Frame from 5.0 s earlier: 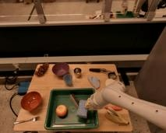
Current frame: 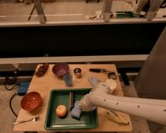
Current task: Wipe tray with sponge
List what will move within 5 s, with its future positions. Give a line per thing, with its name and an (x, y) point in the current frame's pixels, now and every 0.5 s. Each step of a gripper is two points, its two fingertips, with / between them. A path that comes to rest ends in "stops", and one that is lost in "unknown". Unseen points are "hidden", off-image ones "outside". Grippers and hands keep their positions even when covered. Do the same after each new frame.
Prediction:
blue sponge: (77, 109) (77, 109) (76, 109) (76, 109) (76, 108) (78, 107) (80, 107) (82, 106) (78, 105) (71, 108) (76, 111)
apple: (61, 111) (61, 111) (61, 111) (61, 111) (61, 111) (61, 111) (61, 111) (61, 111) (61, 111) (57, 112) (57, 113)
dark snack bar: (72, 101) (71, 101) (71, 101) (71, 100) (71, 100) (71, 101) (72, 101) (73, 101) (72, 101) (67, 103) (67, 103)
robot's right gripper: (80, 109)/(79, 108) (80, 108)/(79, 108) (79, 108)/(78, 107) (79, 108)/(78, 107) (80, 107)/(79, 107) (82, 107)/(81, 107) (86, 108)/(85, 108) (88, 105)/(87, 105) (82, 104)/(81, 104) (75, 106)/(74, 106) (80, 110)/(79, 109)

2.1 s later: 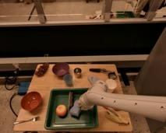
blue sponge: (76, 108) (78, 107) (80, 106) (83, 106) (77, 105) (72, 108) (77, 110) (85, 109) (80, 108) (76, 108) (76, 109)
apple: (61, 111) (61, 111) (61, 111) (61, 111) (61, 111) (57, 112) stops
dark snack bar: (71, 100) (72, 101) (72, 101) (73, 101) (71, 101) (67, 103) stops
robot's right gripper: (79, 107)/(78, 107) (83, 108)/(82, 107) (87, 108)/(86, 107) (87, 105)/(86, 104) (81, 104)/(80, 104) (75, 107)/(74, 107) (81, 110)/(80, 110) (89, 108)/(88, 107) (85, 101)/(84, 100) (77, 104)/(76, 103) (77, 108)/(76, 108)

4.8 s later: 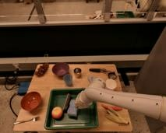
blue sponge: (73, 108) (80, 110) (81, 108) (78, 104) (78, 105) (78, 108) (79, 110) (77, 108) (75, 104) (71, 106) (75, 109)
apple: (57, 113) (57, 113) (57, 113) (57, 113) (57, 113) (57, 113) (57, 113) (57, 113) (57, 113) (56, 115) (55, 116)
dark snack bar: (67, 103) (67, 103) (67, 103) (67, 103) (67, 103) (67, 103) (67, 103) (67, 103) (67, 103) (64, 107) (65, 109)
robot's right gripper: (76, 106)/(75, 106) (83, 110)/(82, 110) (88, 108)/(87, 107) (82, 102)/(81, 102) (77, 105)/(76, 104) (76, 110)/(75, 109) (82, 110)/(81, 110) (84, 105)/(83, 105) (80, 101)/(79, 101) (74, 105)/(73, 105) (77, 108)/(76, 108)

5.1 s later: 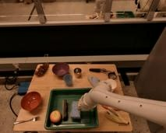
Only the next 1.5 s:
blue sponge: (76, 110) (82, 109) (80, 105) (75, 105)
robot's right gripper: (79, 109)/(78, 108) (85, 108)/(84, 107) (86, 103)/(85, 102) (77, 103)/(76, 102)

